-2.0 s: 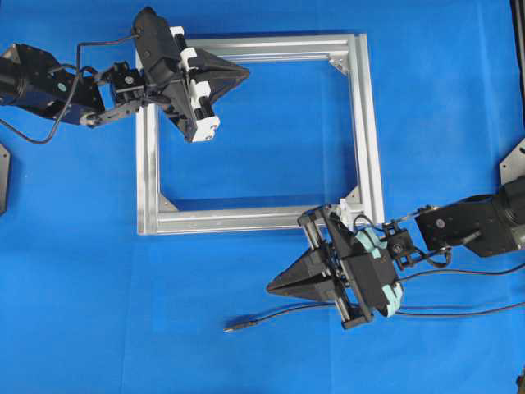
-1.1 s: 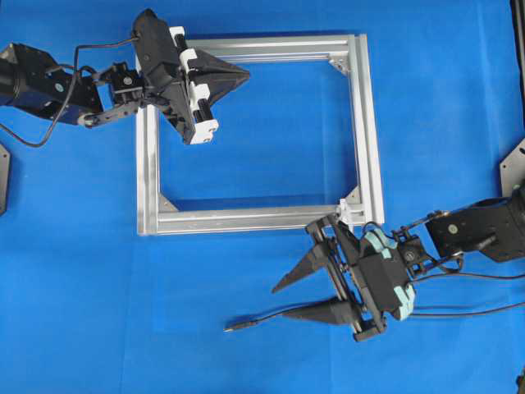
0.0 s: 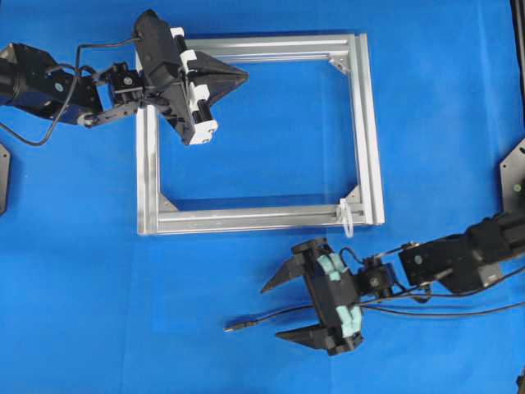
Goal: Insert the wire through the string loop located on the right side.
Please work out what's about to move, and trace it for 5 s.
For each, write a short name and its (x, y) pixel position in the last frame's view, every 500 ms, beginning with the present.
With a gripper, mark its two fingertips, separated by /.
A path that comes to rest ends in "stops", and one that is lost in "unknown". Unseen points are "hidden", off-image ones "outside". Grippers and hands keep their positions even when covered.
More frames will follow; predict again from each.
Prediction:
black wire with plug: (373, 311) (373, 309) (373, 307) (373, 307) (373, 307) (373, 307) (377, 305) (385, 300) (393, 296) (417, 273) (442, 252)
robot's right gripper: (271, 342)/(257, 290) (266, 334)/(257, 298) (262, 317)/(261, 315) (261, 318)/(261, 316) (265, 321)/(265, 320) (265, 321)/(265, 320) (265, 321)/(265, 320) (265, 322)/(265, 320) (281, 316)/(280, 314) (356, 281)/(356, 280) (407, 260)/(406, 259)

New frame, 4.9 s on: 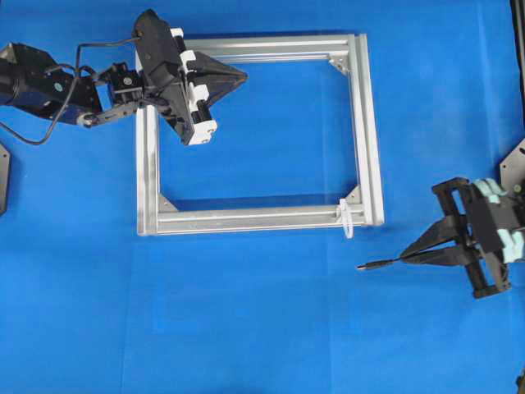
black wire with plug: (441, 254) (442, 248) (441, 215) (439, 212) (439, 212) (439, 212) (439, 212) (433, 215) (426, 219) (419, 222) (416, 223)
robot's left gripper: (240, 79)/(242, 82) (240, 79)/(242, 82) (240, 79)/(242, 82) (240, 79)/(242, 82) (241, 79)/(242, 82) (240, 79)/(242, 82) (241, 79)/(242, 82) (241, 79)/(242, 82) (241, 79)/(242, 82) (241, 79)/(242, 82) (246, 99)/(247, 103)
robot's right gripper: (402, 262)/(401, 261) (406, 257)/(406, 255) (398, 217)/(397, 216) (397, 213)/(397, 212) (397, 213)/(397, 212) (397, 213)/(397, 212) (397, 213)/(397, 212) (395, 214)/(395, 213) (364, 216)/(364, 215) (349, 219)/(349, 218) (349, 219)/(349, 218)

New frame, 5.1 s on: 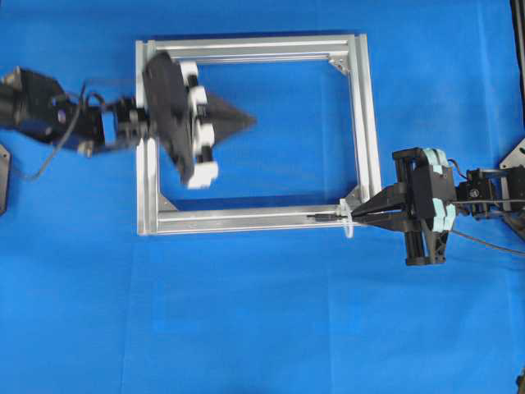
robot's left gripper: (250, 123)/(250, 127) (245, 221)/(245, 225) (295, 213)/(295, 217) (330, 218)/(330, 222) (331, 199)/(329, 245) (327, 198)/(325, 254) (321, 202)/(319, 256) (322, 201)/(320, 255) (322, 202)/(320, 254) (324, 217)/(324, 225) (324, 217)/(324, 225)

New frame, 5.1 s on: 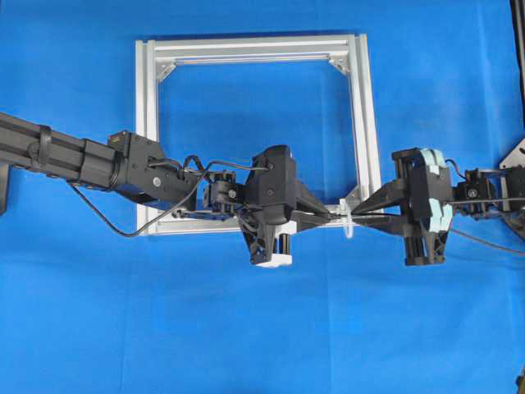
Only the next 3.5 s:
black wire with plug: (416, 222) (415, 220) (389, 228) (348, 229) (324, 224) (327, 222) (335, 221) (340, 221)
robot's left gripper: (324, 217)/(324, 225) (324, 217)/(324, 225) (274, 214)/(273, 222) (183, 211)/(182, 219) (127, 200)/(126, 208) (126, 200)/(124, 213) (127, 183)/(120, 233) (136, 181)/(127, 235)
robot's right gripper: (350, 226)/(349, 212) (352, 246)/(350, 192) (352, 246)/(349, 192) (352, 246)/(350, 192) (351, 246)/(349, 192) (351, 246)/(349, 192) (351, 246)/(349, 192) (368, 240)/(362, 181)

